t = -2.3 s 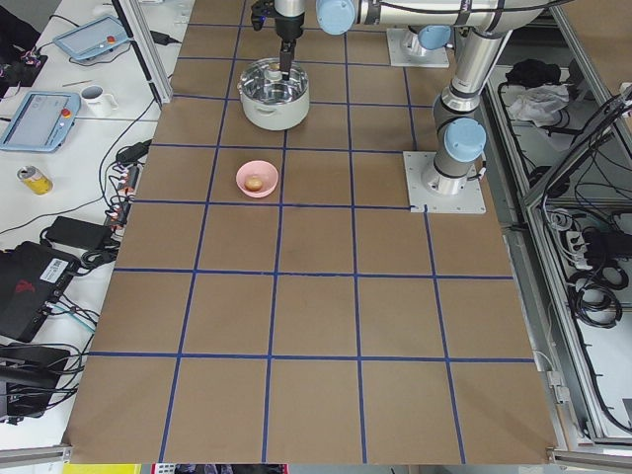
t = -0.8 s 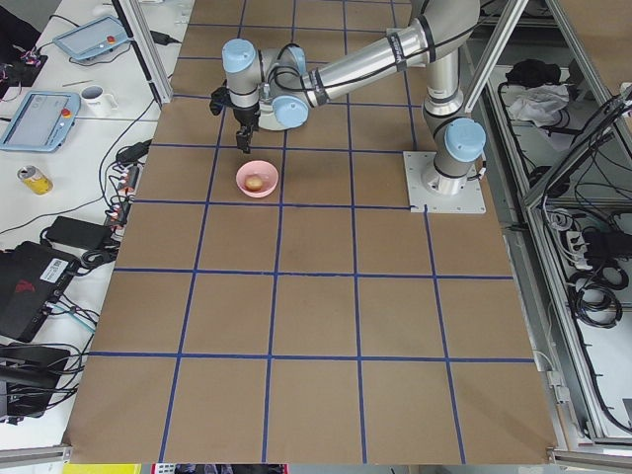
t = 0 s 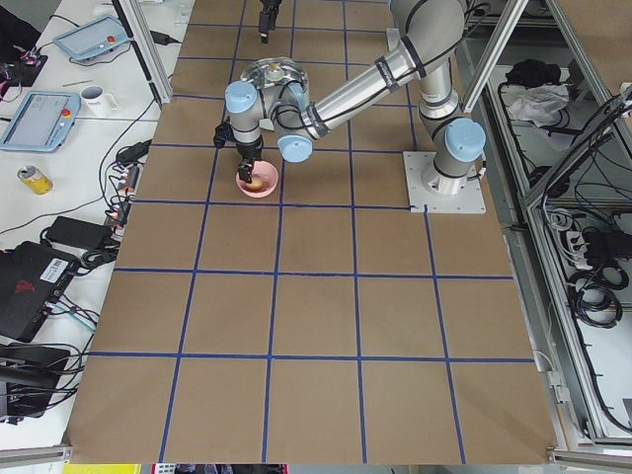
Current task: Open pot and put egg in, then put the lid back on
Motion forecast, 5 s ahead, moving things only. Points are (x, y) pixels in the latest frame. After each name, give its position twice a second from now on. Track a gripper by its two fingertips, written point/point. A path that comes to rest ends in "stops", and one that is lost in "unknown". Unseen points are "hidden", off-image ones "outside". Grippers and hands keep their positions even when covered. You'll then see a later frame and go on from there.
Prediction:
glass pot lid: (274, 79) (274, 79) (274, 79) (274, 73) (276, 61) (277, 49) (280, 12) hidden hidden hidden hidden
brown egg: (254, 183) (254, 183) (254, 183) (254, 183) (254, 183) (254, 183) (253, 180) (257, 165) (262, 123) (266, 72) (270, 77)
robot's left gripper: (250, 182)/(258, 162) (251, 192)/(259, 172) (253, 194)/(259, 174) (255, 194)/(260, 173) (256, 194)/(261, 175) (258, 192)/(261, 180) (257, 190)/(259, 180) (262, 174)/(264, 164) (263, 128)/(266, 118) (272, 78)/(273, 69) (275, 80)/(276, 72)
robot's right gripper: (265, 45)/(272, 33) (270, 68)/(276, 55) (273, 77)/(278, 64) (276, 79)/(280, 69) (278, 75)/(280, 69) (282, 46)/(284, 39) outside outside outside stops

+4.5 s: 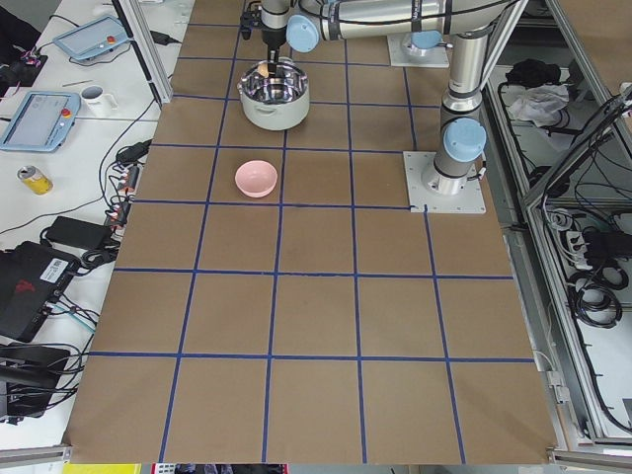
glass pot lid: hidden hidden hidden hidden hidden hidden (276, 12) (275, 32) (273, 61) (274, 70) (276, 77)
brown egg: (267, 69) (270, 78) (273, 85) (275, 91) stops
robot's left gripper: (273, 77)/(274, 68) (275, 81)/(276, 72) (279, 93)/(280, 84) (281, 98)/(282, 89) (280, 91)/(282, 73) (297, 70)/(298, 52) (307, 72)/(307, 53) (302, 73)/(303, 54) (302, 73)/(303, 54) (299, 81)/(300, 63) (300, 79)/(301, 61)
robot's right gripper: outside outside outside outside outside outside outside (279, 34)/(281, 28) (277, 60)/(279, 53) (278, 69)/(280, 63) (281, 75)/(283, 68)

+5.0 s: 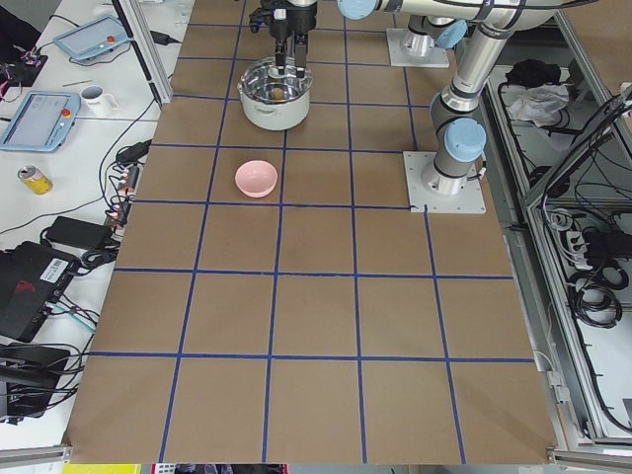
robot's right gripper: (282, 75)/(283, 68) (282, 76)/(283, 69) (282, 77)/(283, 70) (282, 77)/(283, 70) (281, 76)/(282, 69) (279, 77)/(280, 70) (279, 77)/(280, 70) (282, 67)/(283, 54) (293, 19)/(296, 6) outside outside

